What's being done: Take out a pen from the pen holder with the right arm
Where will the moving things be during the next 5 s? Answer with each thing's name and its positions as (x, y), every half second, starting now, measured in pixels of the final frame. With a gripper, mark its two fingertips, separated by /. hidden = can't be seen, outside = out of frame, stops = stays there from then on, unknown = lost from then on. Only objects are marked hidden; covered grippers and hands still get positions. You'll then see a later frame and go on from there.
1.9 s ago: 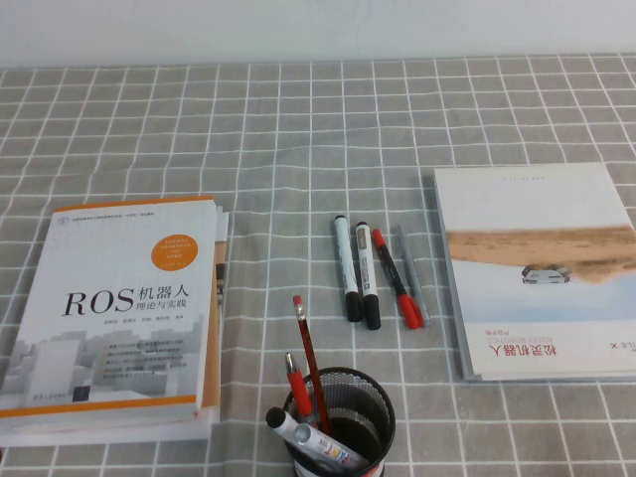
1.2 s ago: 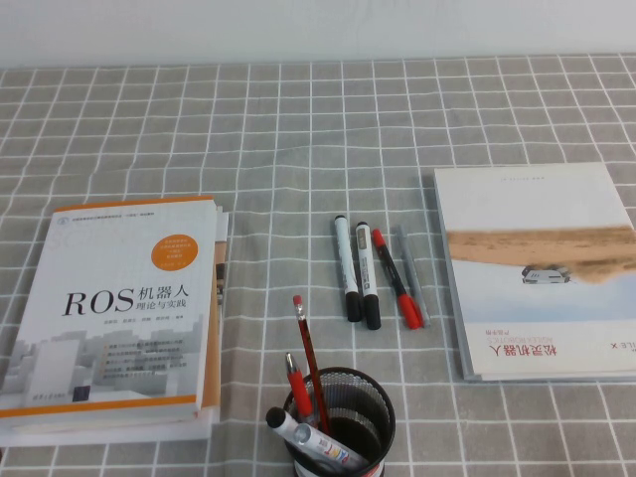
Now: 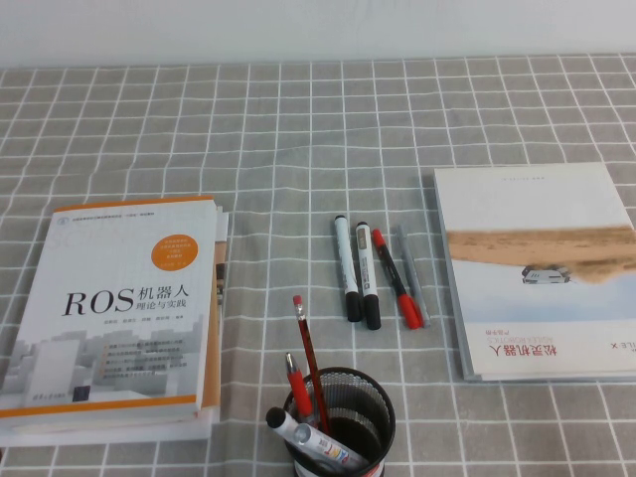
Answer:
red pencil with eraser: (314, 374) (314, 374) (314, 374) (314, 374) (314, 374) (314, 374) (314, 374) (314, 374) (315, 374) (324, 373) (333, 363)
black robot gripper: outside outside (605, 275)/(609, 254) (610, 295)/(612, 273) (503, 267)/(512, 252) (344, 312)/(383, 270) (296, 301)/(340, 267) (288, 307)/(330, 276) (281, 313)/(321, 284) (284, 309)/(308, 292) (291, 293)/(304, 282)

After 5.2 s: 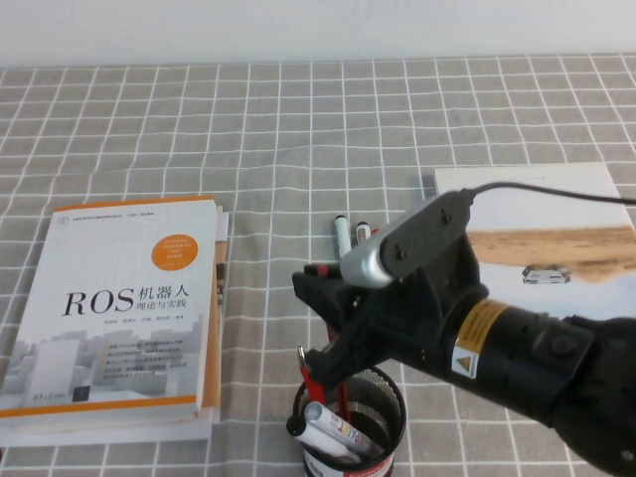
red pencil with eraser: (336, 354) (342, 298) (344, 176) (334, 213) (329, 249) (334, 272) (324, 276) stops
black robot gripper: (294, 279)/(307, 268) (289, 209)/(302, 196) (296, 80)/(310, 68) (281, 128)/(289, 118) (270, 172)/(274, 163) (278, 189)/(287, 179) (287, 180)/(315, 163) (361, 174)/(383, 160) (563, 309)/(582, 292) outside outside

